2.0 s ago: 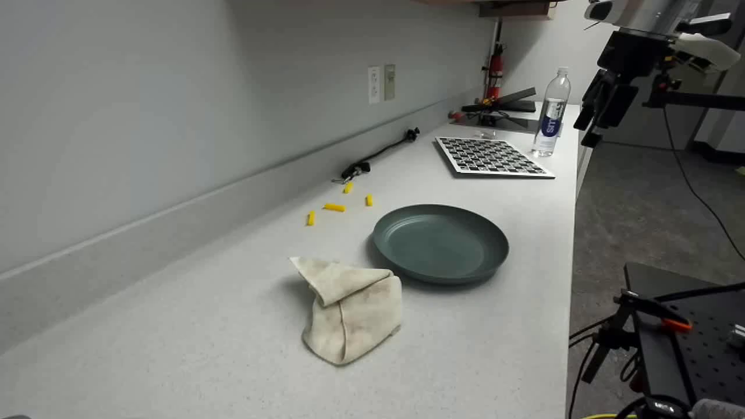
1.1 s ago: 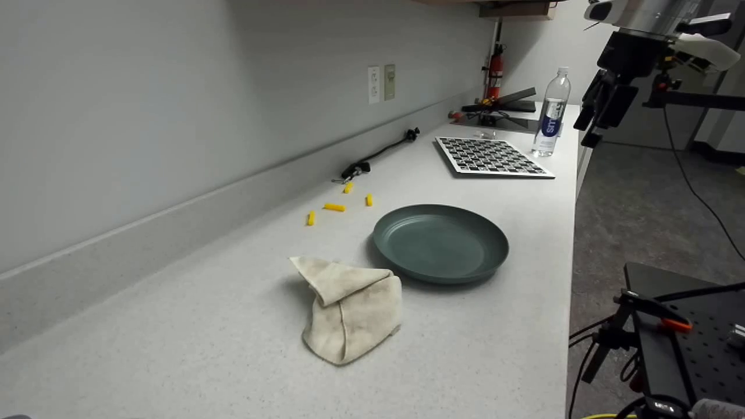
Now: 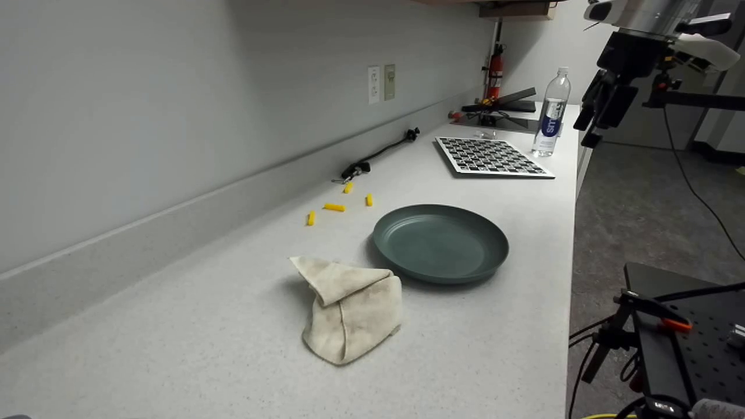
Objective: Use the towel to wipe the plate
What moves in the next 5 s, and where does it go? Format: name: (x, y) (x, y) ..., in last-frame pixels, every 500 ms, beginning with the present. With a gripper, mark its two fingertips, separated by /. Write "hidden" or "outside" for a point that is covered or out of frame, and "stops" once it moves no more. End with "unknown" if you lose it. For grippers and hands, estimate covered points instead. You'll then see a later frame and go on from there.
gripper: (579, 129)/(587, 146) (581, 132)/(590, 148) (582, 132)/(591, 149) (582, 132)/(591, 149) (582, 133)/(592, 150) (569, 148)/(582, 167) (568, 150)/(581, 170) (538, 165)/(560, 191) (483, 170)/(510, 200) (477, 172)/(504, 202) (447, 182)/(468, 218)

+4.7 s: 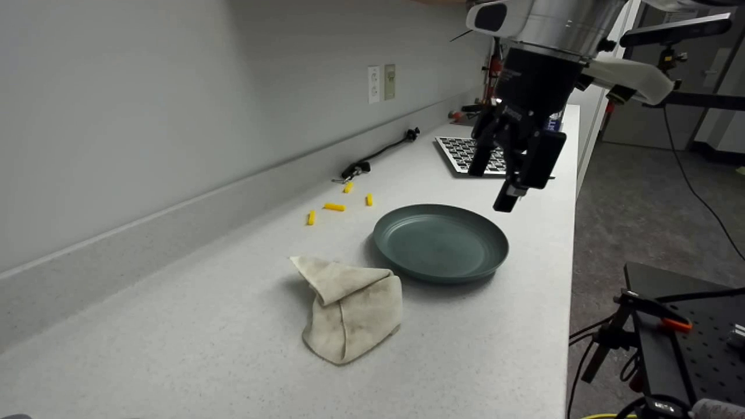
off-white towel: (352, 307) (352, 307) (351, 308) (351, 308) (351, 309) (347, 310) (342, 297) (365, 256) (401, 225) (419, 225) (428, 234)
gripper: (474, 176)/(499, 208) (413, 187)/(431, 226) (361, 236)/(371, 282) (347, 270)/(356, 319) (354, 265)/(364, 310) (353, 291)/(360, 332) (348, 290)/(350, 304) (363, 249)/(364, 254) (408, 217)/(409, 221) (425, 218)/(426, 221) (423, 244)/(424, 248)

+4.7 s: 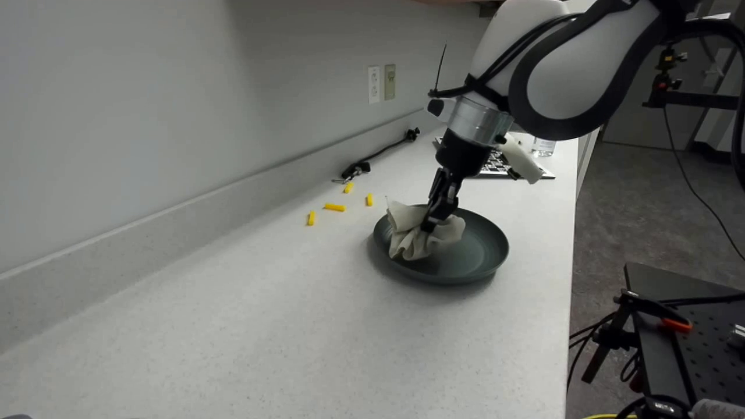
off-white towel: (423, 230) (433, 237) (444, 244) (446, 246) (432, 239) (418, 231) (425, 248) (451, 242) (441, 221) (417, 231) (430, 241)
gripper: (426, 227)/(426, 231) (420, 257)/(421, 261) (433, 262)/(434, 265) (466, 244)/(467, 247) (466, 221)/(467, 225) (422, 225)/(421, 229) (420, 259)/(420, 263) (458, 241)/(458, 245) (449, 213)/(449, 217) (414, 222)/(413, 226) (425, 253)/(424, 257)

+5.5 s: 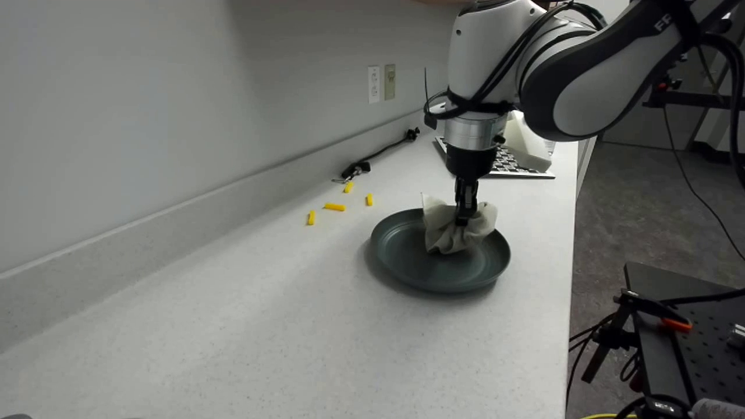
off-white towel: (458, 225) (443, 210) (413, 213) (387, 251) (362, 290) (338, 326) stops
gripper: (460, 219)/(460, 223) (445, 206)/(444, 210) (418, 211)/(417, 215) (372, 223)/(370, 228) (341, 254)/(340, 260) (344, 252)/(338, 277) (364, 245)/(362, 288) (404, 227)/(410, 262) (450, 169)/(460, 193) (478, 123)/(494, 143) (491, 103)/(509, 121)

